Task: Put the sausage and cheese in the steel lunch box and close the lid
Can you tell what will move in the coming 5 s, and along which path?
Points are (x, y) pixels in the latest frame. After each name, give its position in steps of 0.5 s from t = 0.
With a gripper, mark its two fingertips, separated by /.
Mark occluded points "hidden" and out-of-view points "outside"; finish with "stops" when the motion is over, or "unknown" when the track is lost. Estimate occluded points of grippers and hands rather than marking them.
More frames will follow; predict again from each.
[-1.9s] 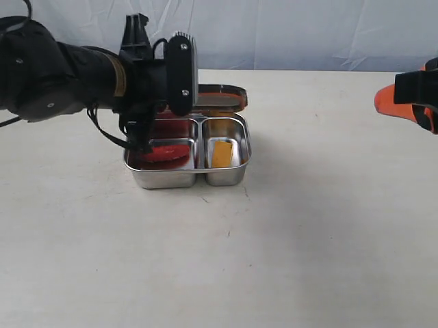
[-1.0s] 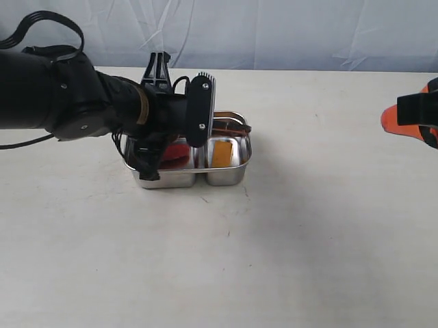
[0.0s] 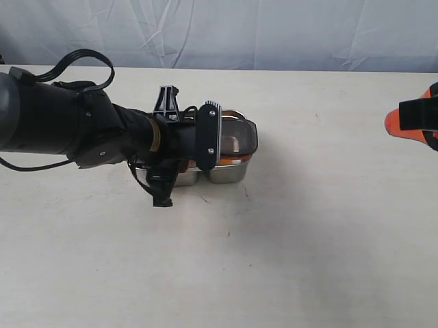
tinted lid with orange valve: (194, 137) (194, 137) (195, 137) (195, 138) (195, 138) (196, 136) (196, 136) (196, 136) (196, 135) (194, 135) (187, 144)
steel lunch box: (190, 147) (190, 147) (190, 147) (190, 147) (190, 147) (190, 147) (190, 147) (190, 147) (190, 147) (189, 148) (180, 155)
yellow cheese piece: (223, 152) (223, 152) (223, 152) (223, 152) (223, 152) (223, 152) (223, 152) (223, 152) (223, 152) (223, 153) (214, 158)
robot's left gripper: (193, 151)/(192, 167) (194, 154)/(193, 171) (195, 156)/(195, 175) (197, 154)/(197, 175) (197, 154)/(199, 177) (200, 153)/(202, 176) (200, 153)/(202, 176) (200, 153)/(202, 176) (200, 152)/(203, 175) (199, 150)/(202, 173) (167, 161)/(168, 185)
robot's right gripper: (389, 125)/(421, 123) (389, 127)/(422, 125) (389, 127)/(421, 125) (386, 127)/(418, 126) (379, 127)/(411, 128) (303, 134)/(329, 153) (258, 131)/(277, 159) (241, 132)/(259, 158) (245, 142)/(248, 147) (249, 141)/(252, 146) (247, 158)/(251, 162)

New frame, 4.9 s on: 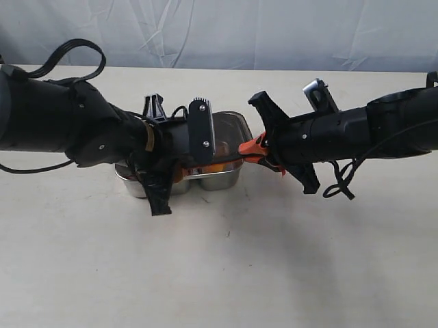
tinted lid with orange valve: (187, 143) (185, 144) (183, 143) (180, 143) (178, 142) (182, 141) (184, 141) (185, 145) stops
robot's left gripper: (180, 154)/(182, 178) (141, 124)/(156, 143) (65, 101)/(89, 111) (44, 106)/(69, 109) (44, 107)/(69, 111) (58, 131)/(82, 134) (72, 133)/(95, 134) (73, 133)/(96, 133) (70, 141)/(91, 142) (96, 171)/(96, 171) (161, 202)/(161, 202)
robot's right gripper: (245, 152)/(248, 156) (246, 159)/(250, 163) (245, 159)/(248, 163) (237, 163)/(240, 167) (236, 151)/(240, 155) (243, 149)/(246, 153) (247, 148)/(251, 152) (242, 146)/(253, 158) (242, 146)/(257, 161) (270, 123)/(287, 138) (274, 122)/(290, 137)

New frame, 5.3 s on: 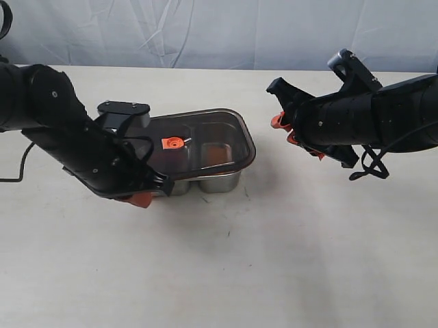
tinted lid with orange valve: (185, 146) (182, 143) (182, 143) (181, 142) (180, 142) (180, 143) (180, 143) (180, 144) (178, 144) (171, 145) (170, 143)
steel lunch box: (181, 154) (181, 154) (181, 154) (181, 154) (181, 154) (181, 154) (181, 154) (181, 154) (179, 155) (170, 155) (170, 155)
red sausage: (159, 160) (159, 160) (159, 160) (159, 160) (159, 160) (159, 160) (159, 160) (159, 160) (157, 159) (151, 155) (151, 155)
yellow cheese piece: (216, 159) (216, 159) (216, 159) (216, 159) (216, 159) (216, 159) (216, 159) (216, 159) (215, 160) (206, 164) (206, 164)
robot's left gripper: (150, 200)/(150, 200) (134, 188)/(135, 188) (129, 185)/(130, 185) (122, 168)/(122, 168) (121, 95)/(121, 95) (137, 113)/(137, 113) (145, 116)/(146, 116) (145, 123)/(146, 123) (142, 134)/(142, 134) (142, 130)/(142, 130) (126, 129)/(127, 129)
robot's right gripper: (274, 122)/(290, 137) (271, 122)/(287, 138) (272, 123)/(286, 137) (271, 124)/(285, 137) (250, 106)/(250, 106) (224, 140)/(224, 140) (226, 139)/(226, 139) (219, 145)/(219, 145) (218, 146)/(218, 146) (213, 148)/(213, 148) (227, 131)/(227, 131)

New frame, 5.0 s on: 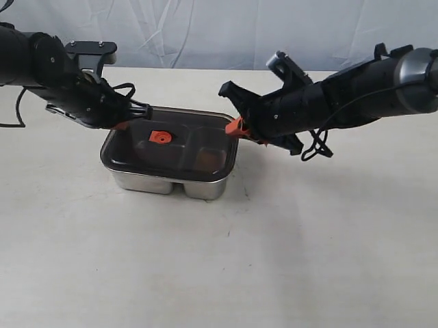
robot's left gripper: (126, 129)/(127, 129) (125, 127)/(125, 127) (62, 24)/(62, 24) outside outside outside outside outside outside outside outside
robot's right gripper: (227, 131)/(227, 131) (234, 118)/(234, 118) (296, 89)/(296, 89) (360, 175)/(360, 175) (422, 98)/(422, 98) outside outside outside stops

